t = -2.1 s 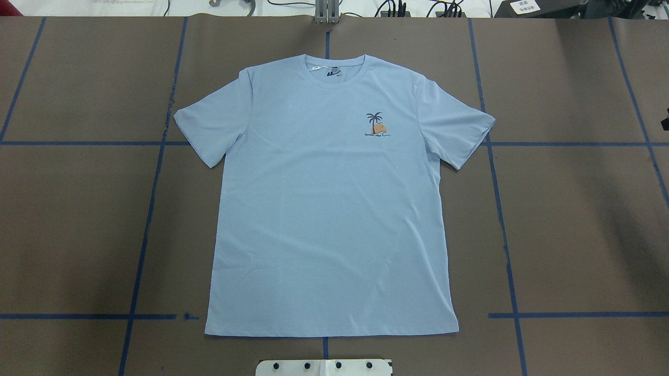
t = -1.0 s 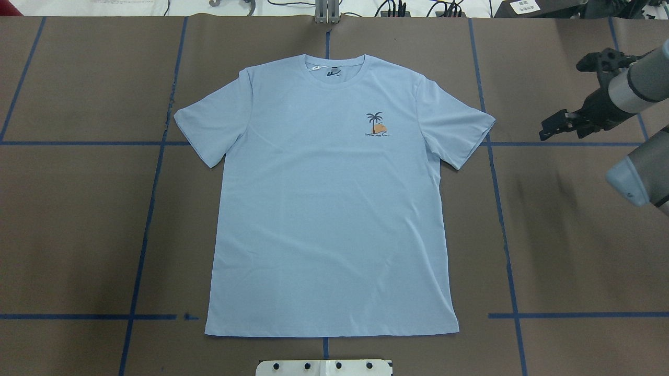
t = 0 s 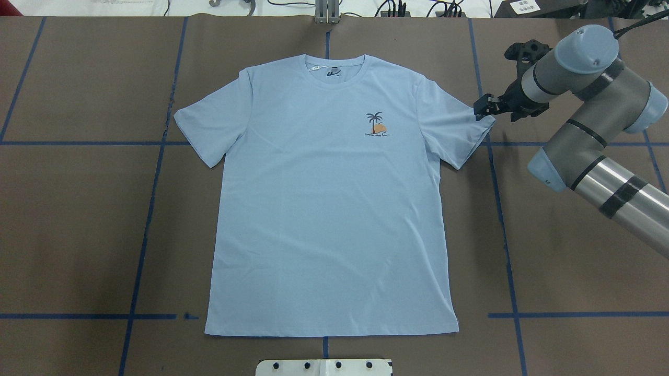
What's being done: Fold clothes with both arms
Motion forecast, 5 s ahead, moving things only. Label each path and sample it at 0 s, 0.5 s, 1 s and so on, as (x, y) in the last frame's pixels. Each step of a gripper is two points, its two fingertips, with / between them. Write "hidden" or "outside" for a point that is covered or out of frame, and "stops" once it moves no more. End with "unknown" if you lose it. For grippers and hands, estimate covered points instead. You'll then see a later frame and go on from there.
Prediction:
robot's left gripper: outside outside outside outside outside outside (86, 105)/(120, 101) (150, 114)/(182, 109) (167, 122)/(194, 118) (182, 117)/(190, 116) (215, 101)/(216, 101)
robot's right gripper: (478, 118)/(510, 119) (477, 119)/(503, 119) (488, 117)/(489, 117) (424, 107)/(424, 107) (364, 103)/(364, 103) (328, 110)/(351, 114) (336, 114)/(373, 122) (354, 120)/(391, 128) (358, 121)/(395, 131) stops

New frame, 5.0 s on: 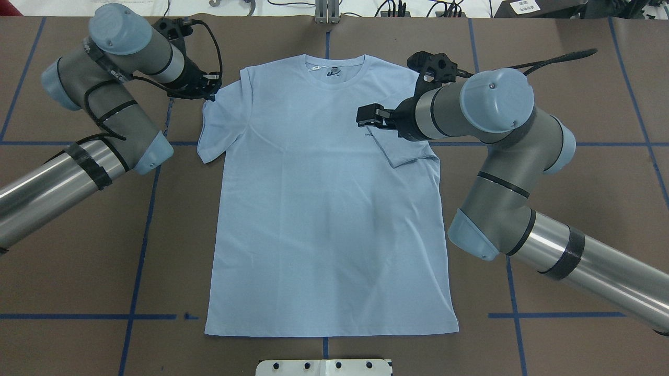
robot's left gripper: (214, 101)/(215, 101) (278, 106)/(279, 105) (283, 105)/(299, 98) (264, 117)/(292, 103) (258, 121)/(286, 106) (256, 122)/(284, 107) (256, 122)/(285, 107) (256, 122)/(285, 107) (257, 122)/(286, 106) (235, 187)/(266, 171) (219, 271)/(250, 252)
robot's right gripper: (361, 122)/(398, 132) (363, 125)/(400, 134) (371, 142)/(407, 155) (383, 234)/(419, 251) (406, 299)/(441, 316) (429, 313)/(461, 330) (434, 319)/(462, 334) (444, 326)/(459, 334) (450, 330)/(451, 330) (447, 330)/(447, 331) (444, 320)/(445, 320)

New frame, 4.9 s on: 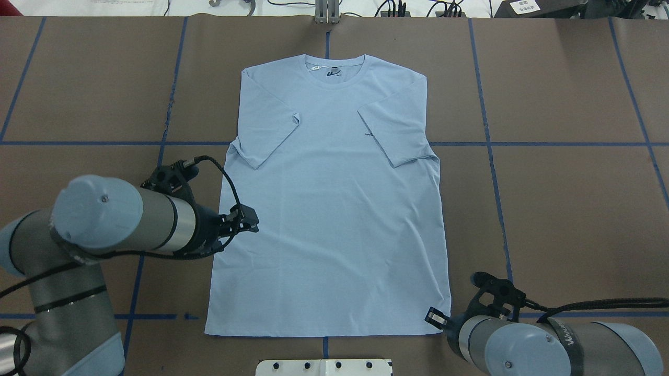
light blue T-shirt: (331, 200) (331, 200) (331, 200) (331, 200) (331, 200) (331, 200) (333, 212) (331, 180) (328, 153) (329, 142) (329, 138)
robot's left gripper: (224, 247)/(255, 229) (207, 304)/(235, 284) (205, 323)/(233, 304) (205, 337)/(230, 319) (206, 336)/(226, 323) (219, 330)/(220, 330) (221, 339)/(221, 339) (213, 257)/(213, 256) (213, 157)/(214, 157) (225, 114)/(225, 114) (223, 99)/(223, 99)
robot's right gripper: (445, 324)/(445, 325) (444, 313)/(445, 313) (444, 314)/(444, 314) (444, 316)/(444, 316) (443, 315)/(444, 315) (444, 314)/(444, 314) (464, 322)/(465, 322) (441, 233)/(442, 233) (435, 127)/(435, 127) (427, 94)/(427, 94) (419, 87)/(420, 87)

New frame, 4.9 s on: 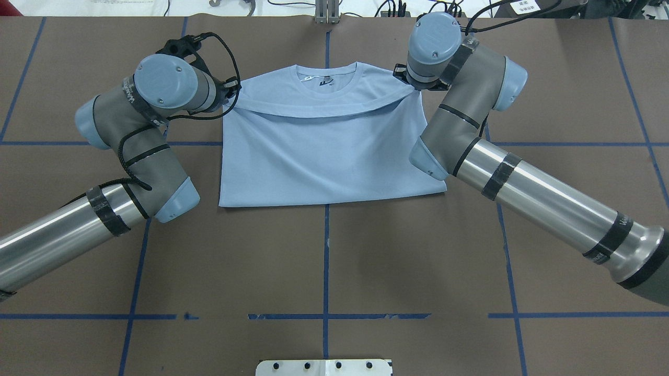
light blue T-shirt: (329, 139) (329, 137) (329, 137) (329, 137) (329, 137) (329, 137) (346, 154) (368, 178) (391, 202) (405, 227) (414, 252)
robot's left gripper: (225, 101)/(225, 101) (221, 100)/(223, 99) (219, 101)/(227, 97) (226, 93)/(235, 88) (228, 95)/(237, 90) (227, 95)/(237, 90) (227, 95)/(237, 90) (227, 95)/(237, 90) (231, 95)/(242, 90) (243, 112)/(256, 104) (263, 180)/(279, 168)
robot's right gripper: (419, 87)/(420, 87) (421, 87)/(422, 87) (420, 89)/(427, 91) (417, 97)/(433, 103) (420, 151)/(443, 165) (429, 175)/(452, 187) (436, 182)/(447, 188) (447, 188)/(448, 189) (490, 258)/(490, 258) outside (465, 324)/(502, 338)

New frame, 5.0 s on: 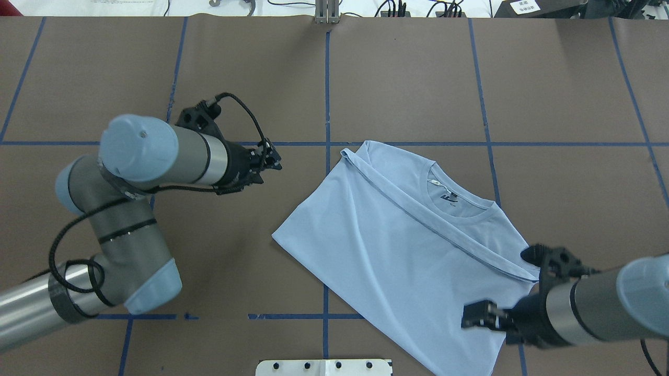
light blue T-shirt: (414, 252) (414, 252) (414, 252) (404, 246) (358, 221) (321, 184) (304, 157) stops
robot's left gripper: (263, 178)/(279, 166) (271, 233)/(290, 220) (272, 237)/(288, 226) (272, 228)/(272, 228) (241, 144)/(241, 144) (242, 61)/(243, 61) (239, 49)/(248, 43) (216, 80)/(230, 70) (214, 85)/(229, 74) stops
robot's right gripper: (465, 326)/(502, 340) (453, 178)/(487, 202) (452, 162)/(486, 185) (453, 161)/(487, 184) (446, 155)/(480, 179) (430, 152)/(464, 176) (391, 160)/(426, 180) (345, 181)/(383, 191) (334, 211)/(372, 200) (339, 227)/(373, 210) (363, 225)/(394, 207)

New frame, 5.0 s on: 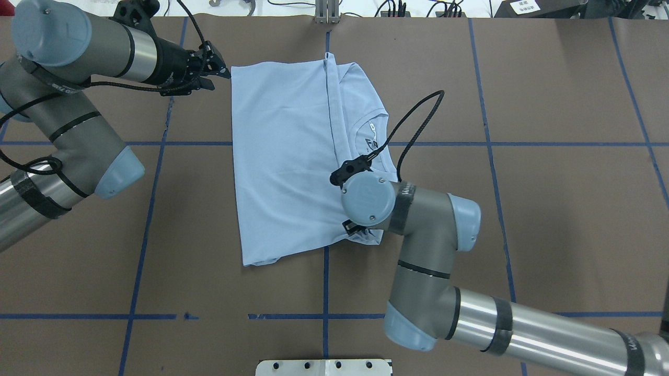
light blue T-shirt: (308, 158) (314, 161) (317, 162) (317, 162) (317, 162) (317, 162) (318, 166) (328, 186) (337, 207) stops
robot's left gripper: (214, 86)/(229, 75) (214, 86)/(229, 74) (214, 86)/(230, 74) (215, 87)/(230, 75) (214, 87)/(230, 75) (215, 87)/(231, 75) (215, 87)/(231, 75) (231, 131)/(247, 117) (245, 226)/(266, 209) (254, 311)/(276, 292) (251, 323)/(272, 305)
robot's right gripper: (362, 226)/(393, 207) (423, 222)/(454, 200) (426, 216)/(460, 196) (380, 215)/(419, 219) (378, 217)/(410, 231) (387, 221)/(402, 228) (392, 223)/(394, 224) (397, 256)/(399, 257) (393, 292)/(395, 293) stops

